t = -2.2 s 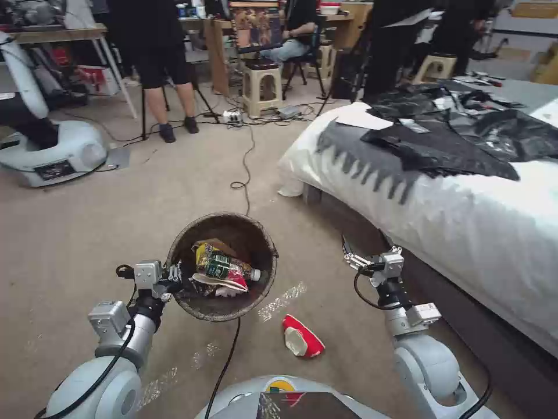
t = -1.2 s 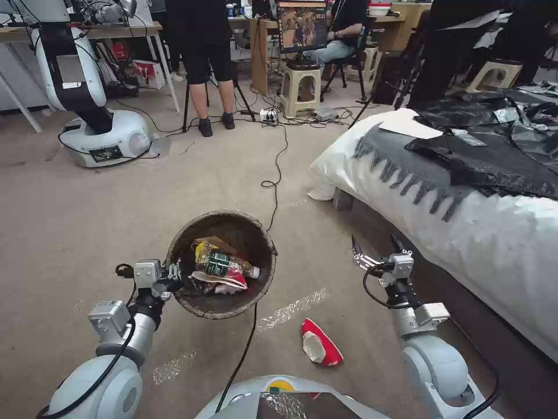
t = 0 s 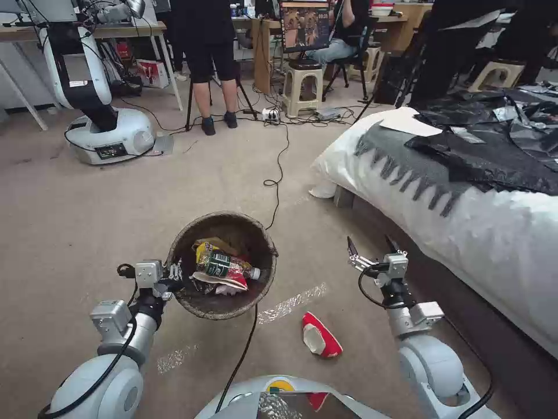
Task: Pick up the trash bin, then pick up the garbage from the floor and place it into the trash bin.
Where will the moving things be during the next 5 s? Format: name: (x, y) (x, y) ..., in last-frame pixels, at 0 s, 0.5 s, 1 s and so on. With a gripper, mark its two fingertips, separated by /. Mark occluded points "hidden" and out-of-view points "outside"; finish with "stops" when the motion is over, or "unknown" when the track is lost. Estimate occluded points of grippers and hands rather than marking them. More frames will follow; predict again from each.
crushed red and white paper cup: (321, 336) (319, 322) (318, 318) (318, 314) stops
robot's right gripper: (385, 236)/(349, 239) (385, 236)/(350, 239) (383, 236)/(348, 239) (370, 234)/(338, 241) (342, 243)/(316, 255) (328, 258)/(307, 272) (329, 275)/(310, 289) (325, 285)/(306, 300) (319, 294)/(301, 310) (318, 300)/(300, 316) (310, 305)/(302, 313)

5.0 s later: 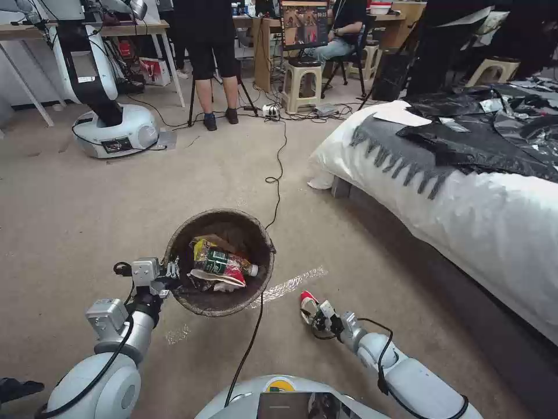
crushed red and white paper cup: (316, 312) (315, 309) (313, 267) (298, 241) (272, 227) (247, 212) (228, 232) (227, 249) (226, 275) (224, 292) (223, 291)
robot's right gripper: (310, 305)/(302, 313) (307, 304)/(307, 304) (306, 266)/(306, 266) (296, 220)/(296, 220) (271, 200)/(271, 200) (238, 218)/(238, 218) (220, 243)/(220, 243) (223, 234)/(215, 255) (228, 224)/(212, 265) (263, 188)/(239, 219) (297, 188)/(269, 209)

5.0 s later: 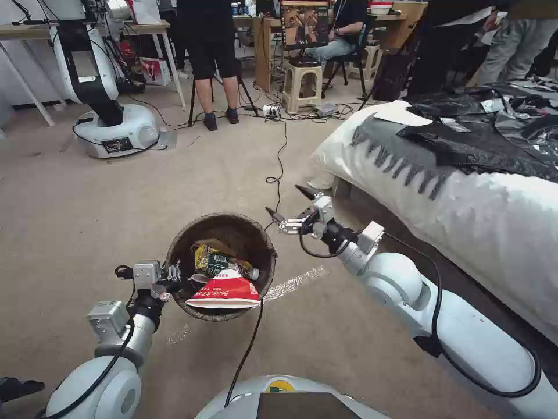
dark brown trash bin: (220, 267) (217, 266) (218, 267) (218, 267) (218, 268) (218, 268) (218, 268) (218, 268) (217, 270) (215, 283) (216, 289)
crushed red and white paper cup: (223, 291) (221, 290) (222, 291) (222, 291) (222, 291) (222, 291) (222, 292) (222, 291) (221, 293) (218, 305) (218, 309)
robot's left gripper: (181, 250)/(181, 250) (177, 251)/(177, 251) (178, 252)/(178, 252) (179, 253)/(179, 253) (178, 253)/(178, 253) (178, 253)/(179, 253) (179, 253)/(179, 253) (179, 253)/(179, 253) (178, 252)/(178, 252) (178, 272)/(178, 272) (177, 273)/(177, 273)
robot's right gripper: (297, 188)/(269, 209) (342, 198)/(310, 211) (365, 227)/(330, 234) (362, 228)/(327, 235) (364, 229)/(329, 235) (367, 229)/(332, 235) (368, 229)/(333, 235) (370, 228)/(335, 234) (376, 226)/(340, 231) stops

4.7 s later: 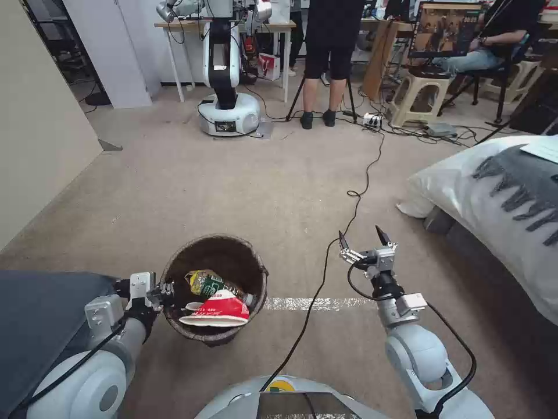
dark brown trash bin: (214, 289) (216, 289) (218, 291) (216, 295) (215, 299) (214, 303) (215, 306) stops
crushed red and white paper cup: (216, 310) (220, 308) (222, 308) (220, 311) (219, 314) (219, 317) stops
robot's left gripper: (176, 273)/(176, 273) (180, 273)/(180, 273) (180, 276)/(180, 276) (180, 281)/(180, 281) (180, 286)/(180, 286) (180, 291)/(181, 290) (181, 293)/(181, 293) (182, 296)/(182, 296) (183, 297)/(183, 297) (183, 299)/(183, 299) (176, 301)/(193, 295)

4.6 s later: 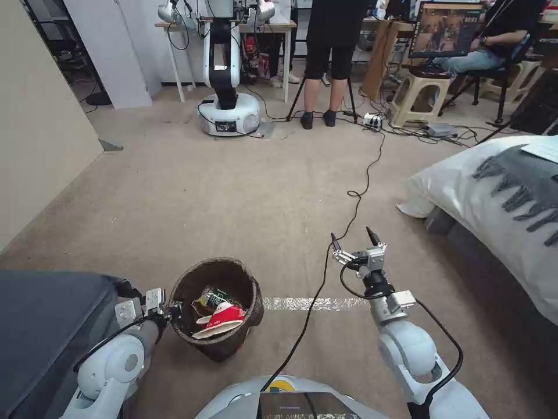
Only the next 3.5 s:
robot's left gripper: (182, 300)/(185, 299) (174, 302)/(194, 295) (165, 299)/(198, 289) (155, 289)/(191, 280) (142, 246)/(181, 243) (116, 242)/(163, 235) (117, 244)/(165, 238) (138, 245)/(183, 244)
robot's right gripper: (366, 229)/(333, 235) (366, 228)/(332, 234) (365, 228)/(331, 234) (365, 227)/(332, 232) (370, 229)/(336, 234) (370, 238)/(334, 240) (377, 247)/(339, 247) (380, 249)/(341, 249)

